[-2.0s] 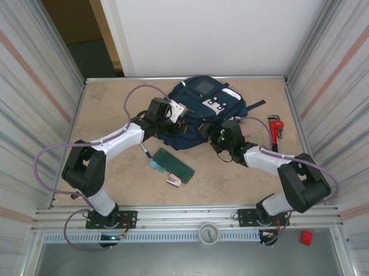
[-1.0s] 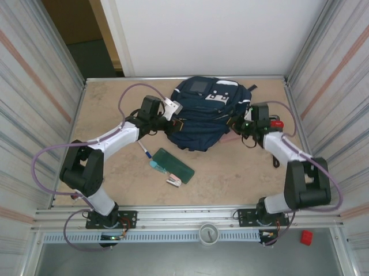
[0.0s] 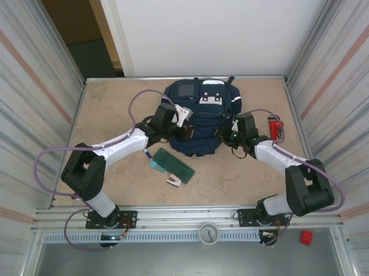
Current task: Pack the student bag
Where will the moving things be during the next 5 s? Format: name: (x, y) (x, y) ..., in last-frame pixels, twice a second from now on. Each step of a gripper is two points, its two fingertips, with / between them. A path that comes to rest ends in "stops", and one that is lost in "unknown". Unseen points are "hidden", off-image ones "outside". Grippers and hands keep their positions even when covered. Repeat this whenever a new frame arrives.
navy blue backpack: (202, 116) (207, 114) (204, 113) (203, 113) (201, 110) (199, 108) (197, 108) (196, 108) (192, 109) (191, 110) (188, 110)
pink pencil case: hidden hidden (234, 132) (244, 129) stops
left gripper: (194, 132)/(193, 136) (183, 127)/(182, 130) (182, 124)/(181, 127) (185, 125)/(184, 128) (179, 123)/(179, 127) (177, 123)/(176, 126) (178, 124)/(177, 127) (175, 124)/(175, 126) (163, 117)/(163, 120) (206, 124)/(203, 129) (200, 114)/(197, 119)
right gripper: (214, 135)/(216, 131) (233, 130)/(235, 126) (230, 124)/(232, 120) (219, 138)/(221, 135) (229, 129)/(231, 125) (233, 122)/(236, 118) (224, 128)/(227, 123) (221, 129)/(223, 126) (198, 137)/(200, 133) (222, 126)/(224, 122) (206, 143)/(209, 138)

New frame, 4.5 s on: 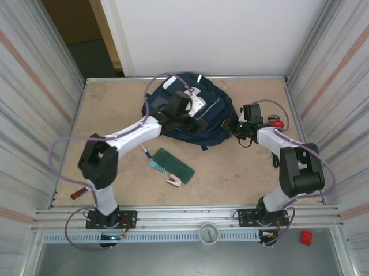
dark green notebook: (173, 166) (173, 166) (173, 166) (173, 166) (178, 161) (184, 157) (193, 162) (209, 121) (201, 121) (193, 121) (186, 120)
left gripper: (206, 124)/(203, 129) (200, 114)/(197, 119) (193, 104)/(191, 108) (187, 97)/(187, 99) (188, 97)/(187, 100) (188, 97)/(187, 100) (188, 94)/(187, 97) (191, 89)/(191, 92) (192, 87)/(192, 90) (193, 85)/(193, 88) (194, 84)/(194, 87)
right gripper: (222, 126)/(224, 122) (206, 143)/(209, 138) (191, 160)/(194, 154) (174, 174)/(180, 165) (170, 170)/(180, 157) (180, 168)/(189, 155) (193, 174)/(201, 162) (205, 133)/(217, 127) (201, 135)/(211, 129) (198, 137)/(204, 130) (198, 137)/(202, 131)

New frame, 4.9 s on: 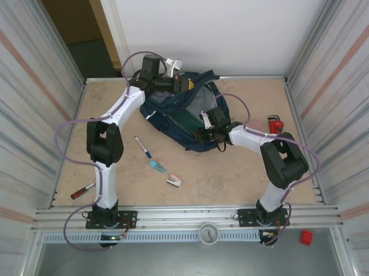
dark green notebook: (186, 121) (184, 118) (182, 116) stops
pink pencil case: (247, 129) (247, 128) (247, 127) (247, 126) (246, 124) (248, 127) (240, 127) (209, 116) (200, 105) stops
right gripper: (195, 138)/(198, 131) (209, 131)/(217, 131) (224, 124)/(235, 132) (238, 117)/(253, 132) (231, 117)/(253, 131) (234, 123)/(254, 134) (227, 128)/(244, 133) (202, 125)/(217, 119) (194, 116)/(209, 110) (201, 120)/(203, 114) (203, 125)/(204, 121)

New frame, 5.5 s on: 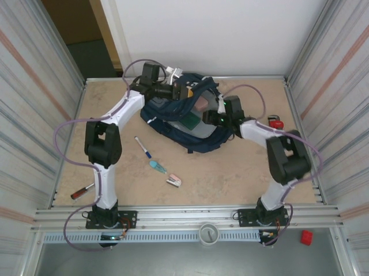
navy blue backpack: (187, 113) (192, 112) (197, 111) (200, 111) (200, 115) (199, 116) (199, 116) (199, 116) (195, 117) (192, 116) (191, 117)
left gripper: (193, 92)/(193, 95) (184, 98)/(184, 101) (175, 104)/(174, 108) (167, 111)/(167, 114) (165, 119)/(165, 122) (164, 120)/(164, 123) (164, 120)/(164, 123) (163, 120)/(163, 123) (158, 120)/(158, 123) (174, 127)/(172, 132) (196, 136)/(194, 141)
right gripper: (203, 120)/(204, 115) (210, 120)/(211, 116) (217, 120)/(218, 116) (217, 122)/(218, 119) (192, 133)/(194, 130) (184, 134)/(187, 131) (181, 134)/(183, 131) (183, 137)/(185, 133) (205, 144)/(206, 140) (211, 143)/(211, 139) (208, 141)/(208, 138)

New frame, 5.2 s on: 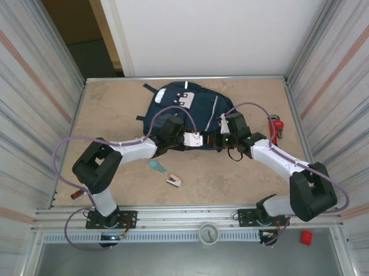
navy blue backpack: (190, 117) (189, 117) (187, 118) (184, 119) (181, 120) (181, 120) (184, 120) (190, 121) stops
left gripper: (202, 138)/(202, 143) (188, 135)/(187, 140) (187, 134)/(186, 138) (195, 133)/(194, 137) (187, 124)/(191, 141) (190, 125)/(192, 137) (194, 127)/(195, 136) (194, 123)/(196, 139) (194, 121)/(196, 141) (190, 121)/(191, 135) (190, 122)/(192, 136)
right gripper: (208, 141)/(208, 138) (210, 139)/(210, 136) (209, 138)/(209, 134) (206, 137)/(206, 133) (203, 135)/(203, 132) (201, 134)/(201, 131) (201, 134)/(201, 131) (202, 134)/(202, 131) (204, 134)/(204, 130) (208, 132)/(208, 129) (208, 132)/(208, 129)

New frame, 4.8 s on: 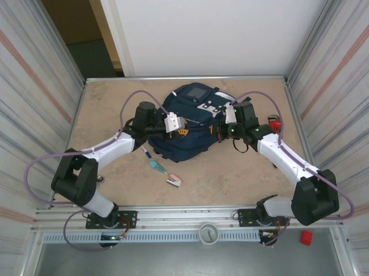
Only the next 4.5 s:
navy blue backpack: (191, 121) (192, 121) (192, 122) (193, 122) (194, 122) (196, 123) stops
left gripper: (187, 121)/(189, 132) (194, 122)/(196, 142) (193, 124)/(194, 139) (191, 127)/(192, 136) (191, 130)/(190, 135) (195, 133)/(193, 138) (198, 137)/(196, 141) (195, 141)/(193, 145) (190, 145)/(187, 150) (183, 147)/(180, 151)
right gripper: (210, 131)/(210, 128) (206, 133)/(206, 130) (213, 125)/(217, 127) (219, 117)/(228, 125) (224, 113)/(236, 123) (224, 123)/(231, 127) (224, 133)/(227, 130) stops

